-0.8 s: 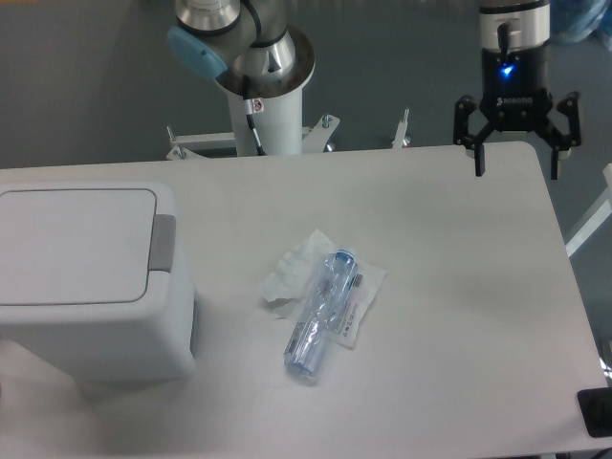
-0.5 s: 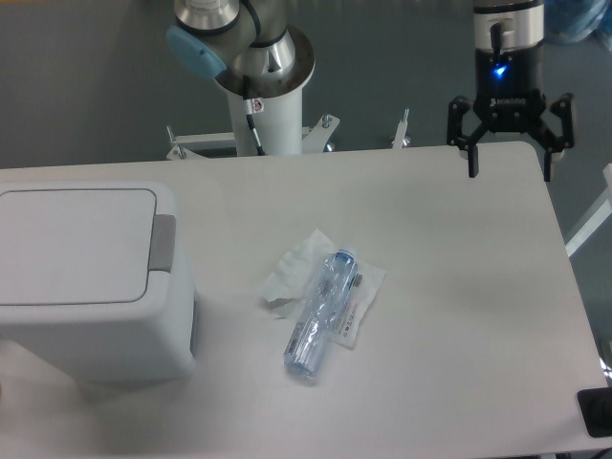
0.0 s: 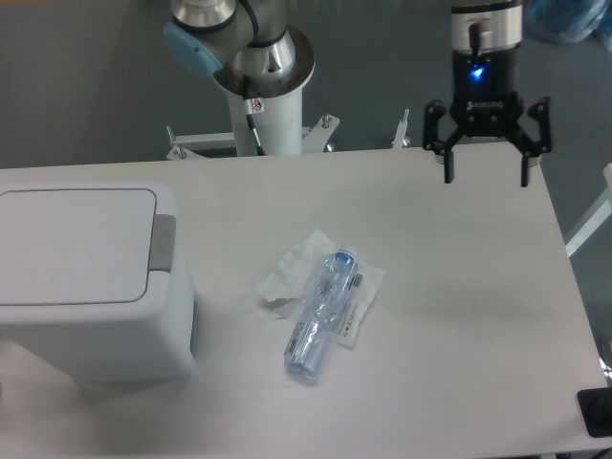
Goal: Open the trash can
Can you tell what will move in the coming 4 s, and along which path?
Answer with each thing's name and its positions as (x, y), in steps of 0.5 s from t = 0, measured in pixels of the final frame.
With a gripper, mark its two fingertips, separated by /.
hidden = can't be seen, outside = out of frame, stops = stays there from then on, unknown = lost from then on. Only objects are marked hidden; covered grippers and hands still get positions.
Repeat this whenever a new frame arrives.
white trash can lid: (75, 246) (75, 246) (75, 246) (75, 246) (75, 246) (75, 246) (75, 246) (36, 239) (6, 234)
gripper: (525, 181)/(455, 178) (457, 206)/(386, 204) (395, 221)/(323, 222) (314, 243)/(242, 240) (261, 250)/(188, 242) (244, 258)/(173, 248) (240, 259)/(170, 249) (240, 259)/(170, 248) (250, 254)/(174, 244)

